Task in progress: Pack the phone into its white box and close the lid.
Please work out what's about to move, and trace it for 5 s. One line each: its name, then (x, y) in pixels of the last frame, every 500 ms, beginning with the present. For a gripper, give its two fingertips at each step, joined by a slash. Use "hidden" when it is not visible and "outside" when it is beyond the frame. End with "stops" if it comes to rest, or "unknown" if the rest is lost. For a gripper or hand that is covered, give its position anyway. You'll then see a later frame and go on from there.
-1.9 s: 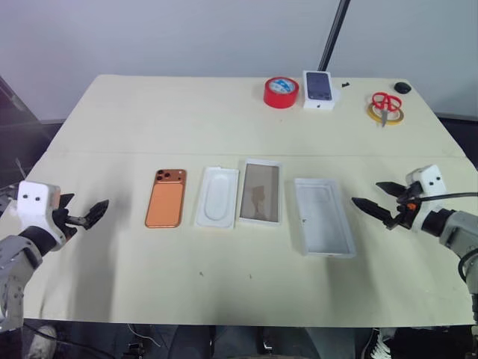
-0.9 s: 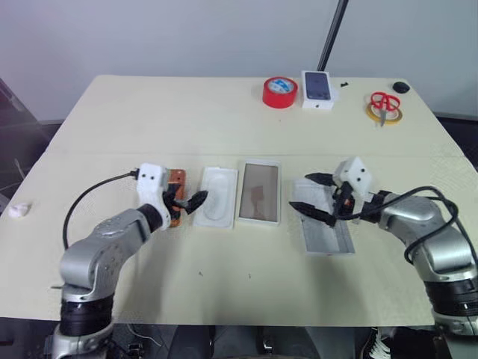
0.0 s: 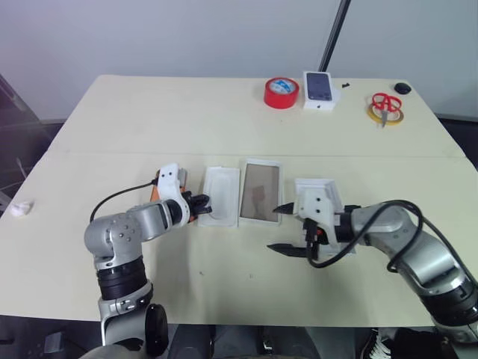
orange phone: (166, 198) (166, 198) (166, 198) (166, 198) (166, 198) (166, 198) (166, 198) (166, 198) (166, 198) (171, 197) (181, 196)
white moulded insert tray: (220, 197) (205, 188) (199, 174) (231, 192) (243, 206) stops
white box base with brown interior: (261, 192) (260, 196) (244, 210) stops
left gripper: (209, 197)/(211, 209) (193, 191)/(196, 202) (187, 178)/(188, 192) (219, 194)/(221, 211) (235, 196)/(234, 205) (209, 209)/(196, 203) (193, 220)/(175, 206) (182, 212)/(160, 201) (174, 203)/(154, 207) (179, 198)/(160, 212) (189, 198)/(170, 210)
right gripper: (267, 246)/(273, 211) (255, 231)/(259, 224) (242, 246)/(243, 232) (267, 228)/(273, 200) (275, 212)/(282, 184) (252, 195)/(256, 185) (238, 189)/(239, 187) (233, 188)/(235, 186) (205, 201)/(206, 198) (187, 211)/(188, 207) (194, 209)/(195, 205)

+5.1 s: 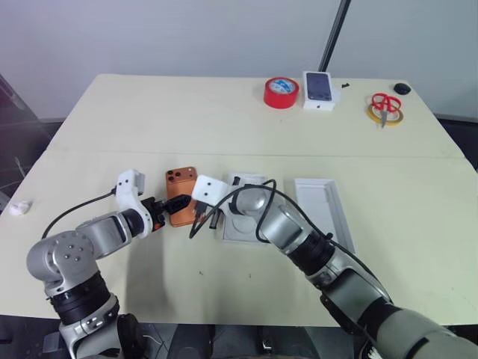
orange phone: (183, 196) (183, 193) (183, 191) (181, 193) (180, 194) (182, 191) (182, 192) (186, 188) (218, 174) (242, 197) (246, 205)
left gripper: (190, 197)/(172, 210) (193, 194)/(174, 207) (195, 191)/(177, 205) (186, 186)/(168, 201) (184, 185)/(166, 200) (192, 185)/(175, 201) (186, 182)/(170, 198) (183, 187)/(179, 194) (215, 174)/(211, 180) (240, 194)/(235, 201) (255, 194)/(233, 210)
right gripper: (196, 209)/(196, 205) (195, 207)/(196, 204) (195, 206)/(196, 202) (194, 206)/(195, 202) (195, 206)/(196, 202) (195, 206)/(196, 202) (195, 206)/(196, 202) (200, 205)/(200, 201) (258, 178)/(259, 176) (294, 192)/(295, 190) (290, 195)/(291, 193)

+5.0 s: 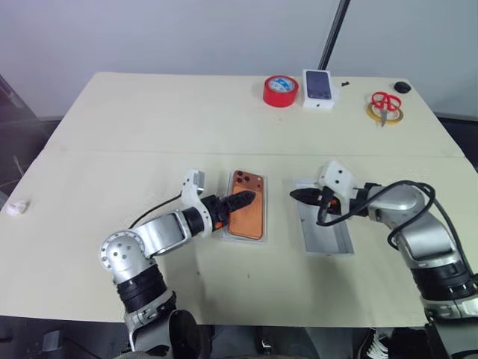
orange phone: (246, 205) (246, 206) (252, 207) (283, 220) (298, 226) (298, 226) (298, 226) (294, 225) (294, 225) (294, 225) hidden
white moulded insert tray: (244, 209) (244, 209) (252, 209) (283, 221) (298, 227) (298, 227) (298, 227) (294, 226) (294, 226) (294, 226) hidden
white box base with brown interior: (244, 210) (244, 210) (252, 210) (283, 222) (298, 227) stops
white box lid with orange phone picture: (324, 217) (324, 217) (324, 217) (349, 224) (360, 227) (360, 227) (356, 217) (294, 171) (241, 199) (266, 209) (281, 216)
left gripper: (255, 194)/(233, 210) (238, 199)/(228, 208) (232, 204)/(230, 207) (261, 215)/(260, 218) (272, 222)/(270, 224) (257, 224)/(255, 227) (258, 241)/(256, 244) (232, 211)/(230, 213) (217, 201)/(215, 204) (255, 207)/(253, 210) (268, 213)/(266, 216)
right gripper: (290, 195)/(291, 193) (277, 199)/(278, 196) (273, 203)/(274, 200) (304, 215)/(305, 212) (320, 223)/(324, 217) (327, 229)/(347, 210) (333, 224)/(341, 229) (288, 170)/(291, 171) (235, 188)/(238, 191) (284, 172)/(287, 175) (307, 184)/(309, 185)

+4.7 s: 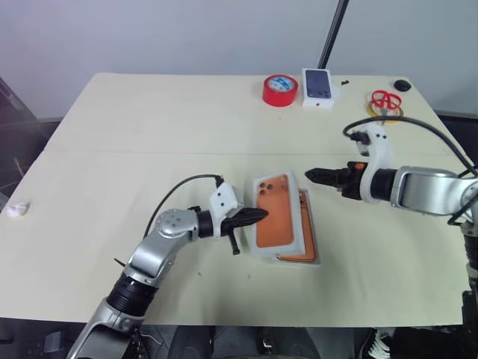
white box lid with orange phone picture: (277, 214) (284, 217) (290, 221) (294, 222) (296, 222) (297, 222) (297, 222) (296, 224) stops
left gripper: (269, 212)/(267, 214) (267, 215)/(266, 217) (265, 218)/(264, 221) (267, 220)/(266, 223) (269, 221)/(268, 223) (268, 218)/(267, 220) (270, 206)/(269, 208) (280, 199)/(278, 201) (273, 195)/(271, 197) (175, 183)/(174, 186) (145, 183)/(143, 186)
right gripper: (305, 174)/(306, 176) (309, 191)/(310, 191) (313, 208)/(314, 206) (315, 215)/(317, 213) (318, 218)/(319, 216) (320, 219)/(321, 217) (323, 224)/(323, 221) (321, 239)/(321, 236) (315, 224)/(316, 221) (327, 180)/(328, 178) (316, 177)/(317, 175)

